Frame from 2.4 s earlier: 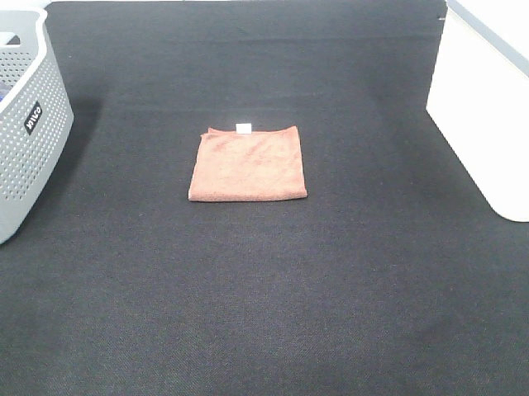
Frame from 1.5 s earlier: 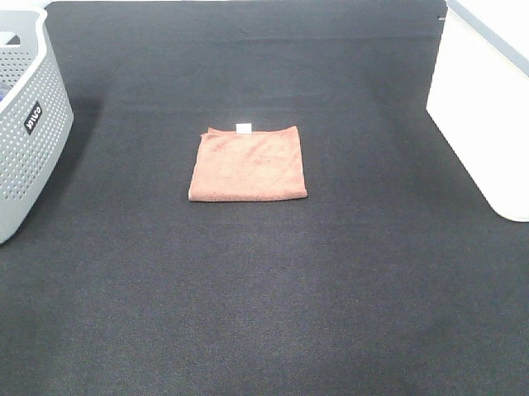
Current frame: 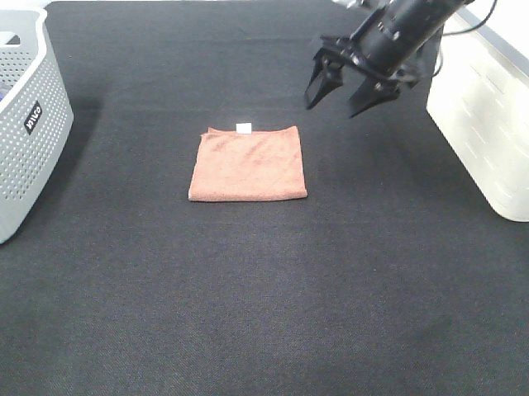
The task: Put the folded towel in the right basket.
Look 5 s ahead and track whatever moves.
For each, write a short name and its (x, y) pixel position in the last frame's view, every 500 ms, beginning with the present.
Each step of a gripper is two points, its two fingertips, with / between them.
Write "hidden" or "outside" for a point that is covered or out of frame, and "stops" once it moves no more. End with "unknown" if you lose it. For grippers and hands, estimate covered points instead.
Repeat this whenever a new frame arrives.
folded orange towel: (248, 165) (248, 165) (248, 165) (250, 163) (261, 154) (302, 118) (387, 44) (474, 21) hidden hidden hidden
black robot gripper: (308, 108)/(350, 116) (297, 128)/(333, 135) (286, 149)/(316, 154) (279, 160)/(301, 164) (287, 135)/(298, 138) (317, 82)/(321, 85) outside outside outside outside outside

